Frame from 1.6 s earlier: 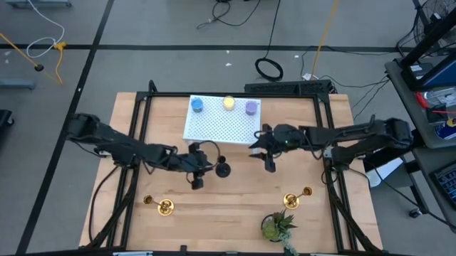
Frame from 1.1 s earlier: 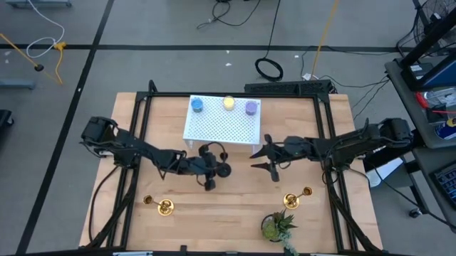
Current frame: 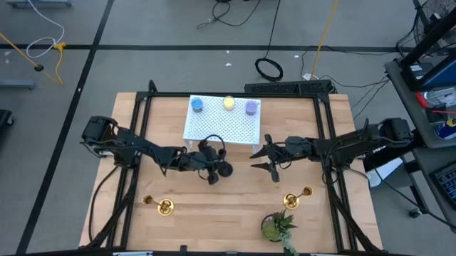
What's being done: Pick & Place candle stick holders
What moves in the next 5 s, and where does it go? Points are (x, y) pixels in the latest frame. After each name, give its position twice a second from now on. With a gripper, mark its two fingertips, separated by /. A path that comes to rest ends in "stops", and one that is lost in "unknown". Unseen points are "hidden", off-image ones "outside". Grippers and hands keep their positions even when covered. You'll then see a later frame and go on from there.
black candlestick holder: (224, 164) (223, 151) (221, 137) (219, 124) stops
gold candlestick holder: (160, 205) (160, 205) (160, 205) (160, 205) (160, 205) (160, 205) (160, 205) (160, 205) (160, 205) (159, 204) (168, 192)
robot's left gripper: (225, 158)/(226, 162) (227, 162)/(228, 162) (219, 138)/(219, 139) (220, 120)/(221, 120) (221, 116)/(222, 117) (218, 116)/(220, 121) (197, 141)/(197, 149) (168, 178)/(164, 184) (155, 194)/(150, 200) (159, 205)/(153, 210) (166, 203)/(165, 204)

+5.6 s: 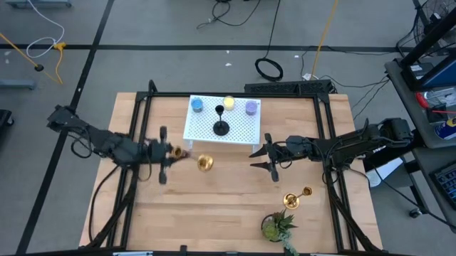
gold candlestick holder: (194, 159) (190, 131) (192, 116) stops
gold candlestick holder: (297, 198) (297, 198) (297, 198) (297, 198) (297, 198) (297, 198) (297, 198) (297, 199) (298, 199) (288, 189) (276, 177)
robot's left gripper: (191, 155)/(191, 156) (186, 111)/(186, 112) (194, 104)/(195, 106) (195, 102)/(196, 104) (192, 103)/(196, 110) (185, 106)/(189, 115) (187, 111)/(190, 121) stops
robot's right gripper: (250, 164)/(249, 157) (250, 164)/(249, 157) (250, 165)/(249, 158) (250, 165)/(249, 158) (254, 169)/(252, 162) (277, 173)/(274, 167) (295, 193)/(289, 188) (304, 198)/(297, 194) (308, 201)/(301, 197) (297, 196)/(297, 196) (280, 173)/(280, 172)

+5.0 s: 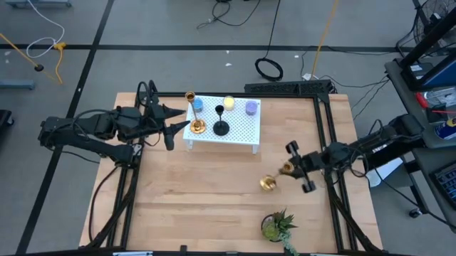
gold candlestick holder: (276, 177) (251, 148) (248, 119) stops
robot's left gripper: (187, 111)/(190, 120) (179, 112)/(182, 122) (170, 115)/(172, 126) (170, 115)/(173, 126) (170, 116)/(173, 126) (157, 119)/(157, 131) (159, 128)/(159, 138) (171, 140)/(171, 150) (178, 144)/(177, 154) stops
robot's right gripper: (280, 173)/(280, 172) (246, 143)/(246, 142) (246, 108)/(247, 107) (244, 107)/(245, 106) (244, 110)/(246, 105) (263, 121)/(266, 113) (278, 142)/(278, 134) (284, 148)/(284, 141) (284, 153)/(284, 146) stops

